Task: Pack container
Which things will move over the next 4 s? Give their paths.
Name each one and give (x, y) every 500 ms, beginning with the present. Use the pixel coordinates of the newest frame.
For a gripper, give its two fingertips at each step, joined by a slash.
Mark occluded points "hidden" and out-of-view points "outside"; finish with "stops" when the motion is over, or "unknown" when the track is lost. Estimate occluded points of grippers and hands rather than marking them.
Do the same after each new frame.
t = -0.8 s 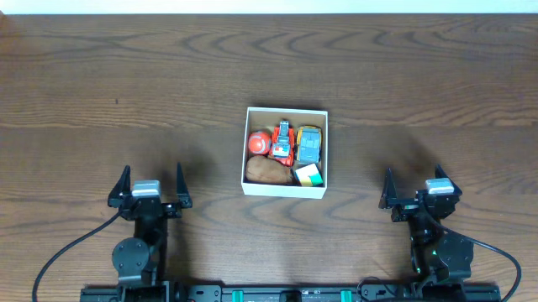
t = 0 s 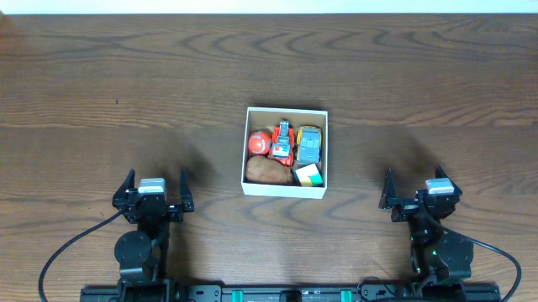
robot's left gripper: (134, 171)/(180, 171) (134, 171)/(180, 171) (134, 171)/(180, 171) (134, 171)/(180, 171) (149, 168)/(195, 172) stops

